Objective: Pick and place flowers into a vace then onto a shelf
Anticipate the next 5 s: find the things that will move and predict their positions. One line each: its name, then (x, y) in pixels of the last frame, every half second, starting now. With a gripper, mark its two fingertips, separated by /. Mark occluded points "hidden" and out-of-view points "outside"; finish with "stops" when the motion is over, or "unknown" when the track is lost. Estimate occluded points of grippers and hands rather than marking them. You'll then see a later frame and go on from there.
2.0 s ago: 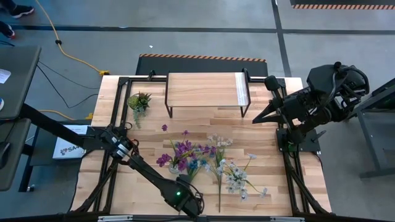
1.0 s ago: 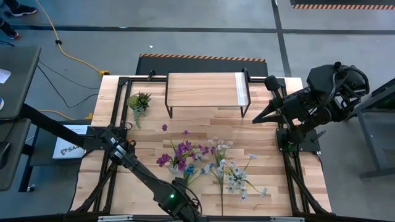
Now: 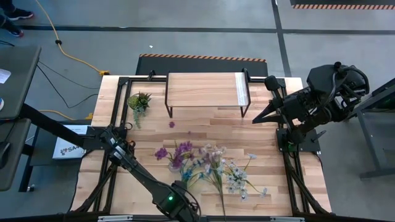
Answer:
blue flower bunch: (194, 175) (196, 173) (199, 167) (201, 161) (204, 153) (211, 144) (215, 137) (216, 132) (218, 128) (220, 122) (221, 113)
pale pink flower bunch: (217, 172) (218, 172) (219, 169) (220, 167) (222, 163) (224, 155) (226, 146) stops
robot's left gripper: (177, 204)/(178, 205) (182, 205)/(183, 205) (187, 199)/(187, 199) (190, 190)/(191, 190) (197, 177)/(198, 178) (202, 169)/(203, 170) (205, 163)/(206, 163) (207, 160)/(208, 160) (207, 156)/(208, 156) (208, 151)/(209, 151) (209, 144)/(210, 145)

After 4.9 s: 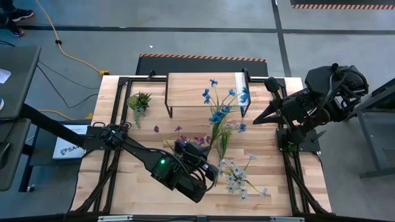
blue flower bunch: (221, 115) (219, 105) (217, 94) (205, 106) (188, 132) (180, 153) (174, 165) (172, 168) (173, 167) (173, 165) (175, 161)
robot's left gripper: (209, 146)/(210, 147) (210, 136)/(211, 137) (208, 126)/(209, 127) (186, 130)/(187, 131) (172, 157)/(173, 159) (163, 169)/(164, 170) (161, 183)/(162, 184) (163, 183)/(164, 184) (164, 183)/(165, 184) (167, 181)/(167, 182) (164, 175)/(165, 176)
robot's right gripper: (252, 124)/(252, 124) (252, 124)/(252, 124) (252, 124)/(252, 124) (252, 124)/(252, 124) (237, 126)/(237, 126) (234, 126)/(234, 126) (233, 126)/(233, 126) (231, 123)/(231, 123) (231, 123)/(231, 123) (228, 131)/(228, 131) (213, 149)/(213, 149)

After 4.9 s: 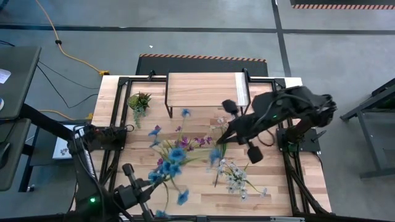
blue flower bunch: (173, 163) (181, 152) (187, 142) (189, 147) (190, 148) (190, 148) (190, 148) (189, 148) (189, 145) (188, 142) (188, 141)
robot's left gripper: (165, 176)/(166, 178) (170, 165)/(171, 166) (172, 157)/(173, 159) (173, 157)/(174, 159) (172, 160)/(173, 161) (172, 160)/(173, 161) (172, 160)/(173, 162) (172, 160)/(173, 162) (172, 161)/(173, 162) (173, 162)/(175, 165) (175, 166)/(178, 171)
robot's right gripper: (216, 145)/(216, 145) (203, 162)/(203, 162) (201, 162)/(199, 159) (188, 162)/(183, 155) (185, 161)/(180, 154) (181, 164)/(176, 158) (177, 170)/(171, 163) (173, 169)/(169, 165) (171, 166)/(171, 166) (172, 166)/(172, 166) (174, 166)/(174, 166)

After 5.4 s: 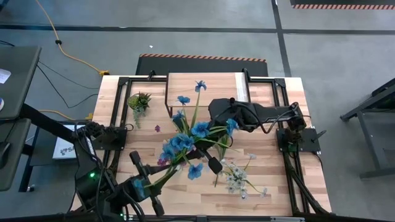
blue flower bunch: (188, 139) (190, 135) (193, 153) (193, 154) (191, 138) (185, 138) (177, 146) (172, 153) (168, 158) (168, 164) (167, 167)
robot's left gripper: (174, 164)/(177, 171) (162, 164)/(165, 172) (156, 165)/(158, 171) (157, 169)/(158, 173) (152, 160)/(153, 163) (146, 150)/(146, 152) stops
robot's right gripper: (173, 163)/(173, 163) (174, 153)/(174, 153) (187, 172)/(187, 172) (186, 166)/(186, 166) (183, 155)/(183, 155) (183, 150)/(183, 150) (175, 166)/(175, 166) (173, 170)/(173, 170) (170, 166)/(170, 166) (170, 173)/(170, 173) (168, 179)/(168, 179)

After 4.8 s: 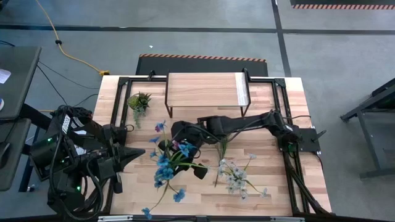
blue flower bunch: (169, 167) (164, 166) (163, 166) (162, 168) (162, 169) (162, 170) (161, 175) (159, 175) (157, 171) (155, 168) (154, 165)
purple flower bunch: (181, 149) (181, 149) (181, 149) (177, 149) (174, 148) (173, 148) (173, 146) (177, 149) stops
robot's right gripper: (170, 178)/(170, 178) (165, 175)/(165, 175) (166, 170)/(166, 170) (165, 169)/(165, 169) (165, 170)/(165, 170) (167, 170)/(167, 170) (168, 174)/(168, 174) (167, 173)/(167, 173) (165, 169)/(165, 169) (164, 167)/(164, 167) (164, 166)/(164, 166)

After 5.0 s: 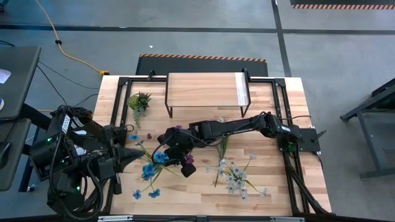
robot's left gripper: (145, 150)/(146, 153) (145, 151)/(146, 153) (145, 151)/(146, 153) (145, 151)/(146, 153) (145, 151)/(146, 153) (146, 154)/(146, 157) (127, 177)/(127, 180) (120, 209)/(119, 212) (129, 202)/(129, 204) (134, 197)/(134, 199) (138, 195)/(139, 197)

